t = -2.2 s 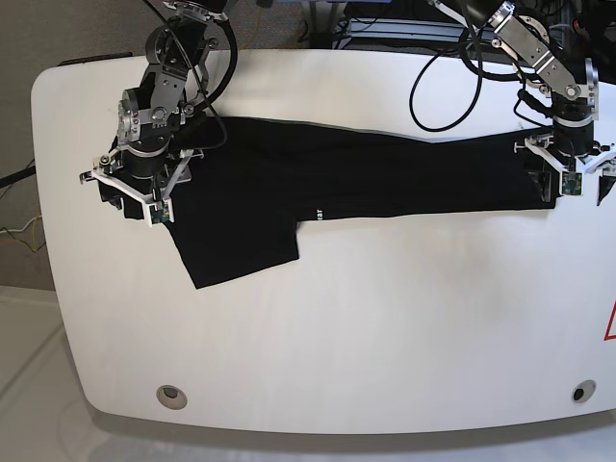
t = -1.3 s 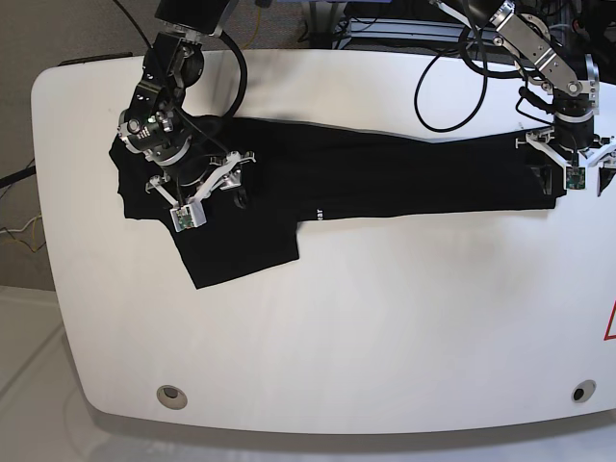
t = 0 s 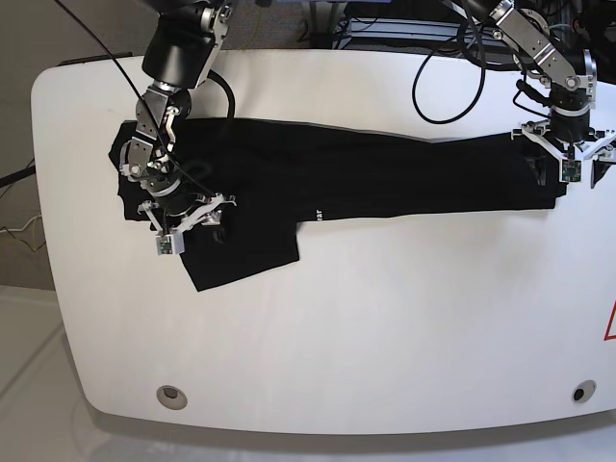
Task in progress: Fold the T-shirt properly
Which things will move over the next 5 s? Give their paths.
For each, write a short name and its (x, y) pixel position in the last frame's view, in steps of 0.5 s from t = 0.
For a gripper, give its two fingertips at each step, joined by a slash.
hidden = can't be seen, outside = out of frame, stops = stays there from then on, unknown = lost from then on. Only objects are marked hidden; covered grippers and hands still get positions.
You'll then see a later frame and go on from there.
black T-shirt: (308, 186) (307, 189) (311, 185) (314, 186) (321, 187) (328, 186) (311, 189) (297, 190) (346, 175) (362, 162) (362, 164)
robot's left gripper: (590, 187)/(548, 184) (584, 191)/(542, 192) (593, 193)/(551, 196) (597, 197)/(553, 199) (609, 172)/(571, 180) (604, 164)/(568, 171) (599, 169)/(562, 176) (600, 166)/(563, 173) (602, 170)/(564, 176) (603, 176)/(565, 183) (599, 163)/(560, 168)
robot's right gripper: (223, 242)/(195, 242) (222, 242)/(195, 241) (227, 227)/(199, 233) (236, 238)/(209, 240) (252, 241)/(229, 243) (253, 241)/(230, 243) (243, 247)/(237, 247) (208, 249)/(193, 247) (280, 236)/(257, 238) (275, 222)/(272, 223) (224, 233)/(203, 237)

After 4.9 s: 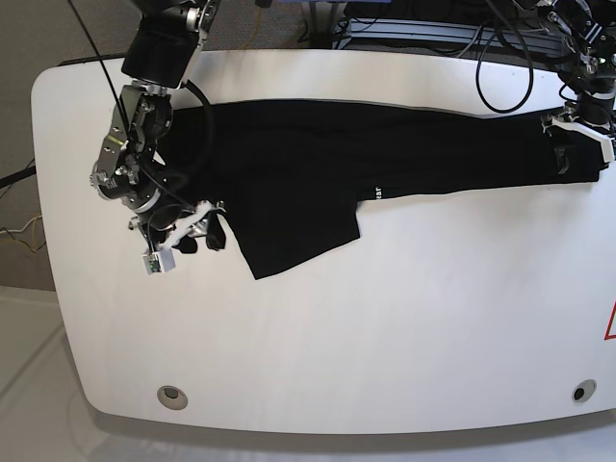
black T-shirt: (362, 164) (362, 164) (362, 164) (363, 167) (362, 176) (359, 179) (363, 176) (367, 173) (367, 169) (363, 160) (362, 159)
robot's left gripper: (601, 166)/(562, 171) (599, 152)/(559, 157) (606, 177)/(567, 183) (606, 176)/(566, 182) (605, 175)/(566, 181) (611, 189)/(571, 195) stops
robot's right gripper: (227, 245)/(203, 249) (235, 204)/(224, 207) (249, 218)/(237, 219) (278, 230)/(255, 234) (239, 258)/(213, 260) (238, 265)/(214, 264) (236, 264)/(212, 262) (281, 244)/(279, 244) (286, 238)/(285, 239) (294, 247)/(292, 248) (310, 233)/(309, 233)

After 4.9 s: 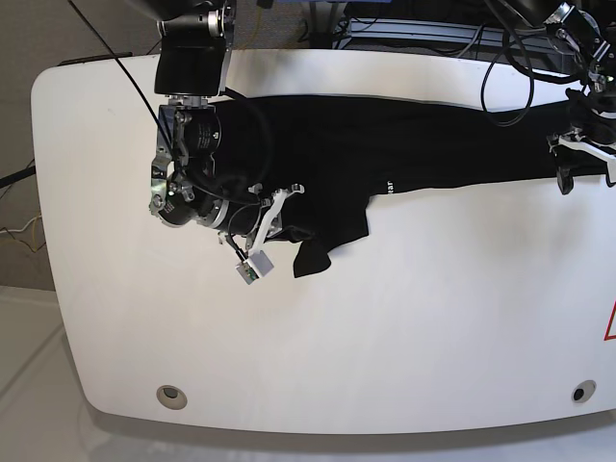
robot's left gripper: (609, 187)/(568, 193) (605, 192)/(565, 198) (607, 191)/(566, 197) (603, 191)/(563, 197) (599, 193)/(558, 198) (598, 185)/(558, 190) (597, 181)/(557, 186) (597, 179)/(557, 184) (596, 179)/(555, 182) (581, 196)/(538, 193) (583, 191)/(541, 191)
robot's right gripper: (309, 234)/(308, 235) (321, 218)/(319, 219) (387, 179)/(386, 181) (377, 173)/(376, 175) (383, 190)/(381, 192) (419, 173)/(398, 204) (411, 160)/(391, 192) (395, 175)/(373, 207) (333, 231)/(305, 254) (299, 221)/(270, 239) (234, 211)/(219, 217)

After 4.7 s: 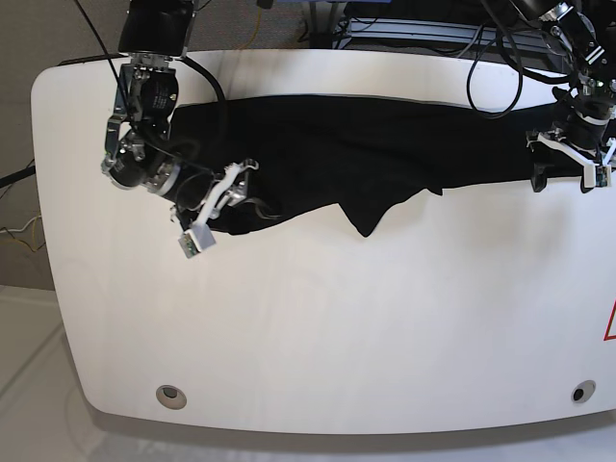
black T-shirt: (359, 155) (359, 156) (359, 157) (358, 157) (356, 152) (353, 143) (353, 143) (353, 143) (350, 147) (346, 153) (346, 154)
robot's left gripper: (585, 191)/(543, 190) (583, 190)/(541, 190) (578, 181)/(538, 181) (587, 186)/(546, 184) (553, 163)/(553, 163) (566, 174)/(550, 173) (549, 176)/(548, 175) (600, 173)/(582, 174) (594, 186)/(579, 189) (576, 181)/(559, 183) (582, 173)/(562, 175)
robot's right gripper: (271, 215)/(245, 229) (258, 195)/(249, 199) (266, 194)/(266, 195) (256, 196)/(255, 196) (257, 179)/(256, 179) (267, 184)/(266, 185) (228, 191)/(227, 191) (223, 185)/(222, 185) (229, 182)/(214, 188) (242, 193)/(208, 206) (219, 220)/(185, 232)

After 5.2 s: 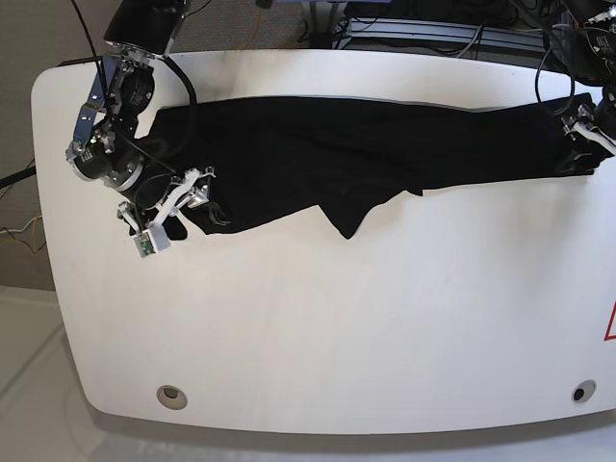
black T-shirt: (346, 154) (346, 154) (346, 154) (343, 152) (347, 150) (354, 148) (355, 142) (347, 142) stops
robot's left gripper: (585, 168)/(563, 170) (591, 149)/(570, 152) (585, 158)/(565, 160) (575, 161)/(554, 162) (581, 167)/(559, 169) (584, 169)/(562, 173) (589, 180)/(565, 181) (585, 167)/(562, 170) (582, 166)/(559, 167) (569, 164)/(544, 162) (580, 178)/(556, 179)
robot's right gripper: (227, 221)/(189, 234) (300, 193)/(268, 220) (284, 189)/(269, 198) (264, 195)/(262, 196) (294, 183)/(292, 184) (280, 191)/(279, 192) (284, 196)/(282, 198) (277, 186)/(275, 187) (251, 184)/(227, 204) (245, 173)/(216, 202) (270, 179)/(235, 212)

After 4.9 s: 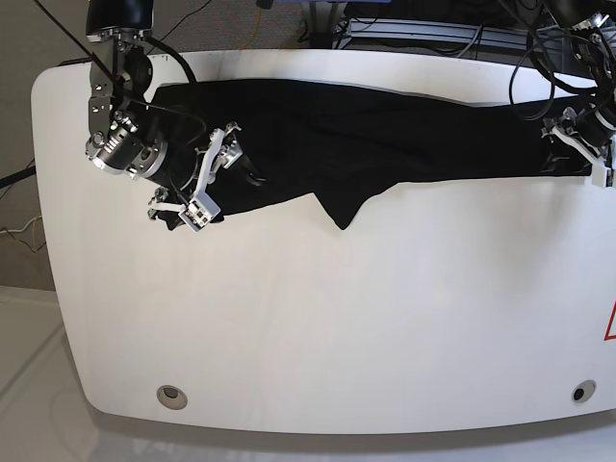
robot's left gripper: (572, 174)/(547, 173) (590, 179)/(566, 179) (584, 177)/(559, 175) (582, 178)/(557, 178) (583, 172)/(559, 171) (580, 173)/(556, 172) (573, 177)/(550, 177) (571, 174)/(548, 174) (572, 174)/(549, 174) (571, 180)/(548, 179) (564, 177)/(542, 178)
robot's right gripper: (259, 181)/(225, 214) (284, 166)/(252, 193) (279, 182)/(273, 187) (269, 190)/(266, 192) (253, 173)/(249, 176) (270, 160)/(248, 181) (259, 145)/(259, 146) (269, 154)/(267, 156) (259, 161)/(259, 161) (260, 155)/(260, 156) (263, 155)/(262, 155)

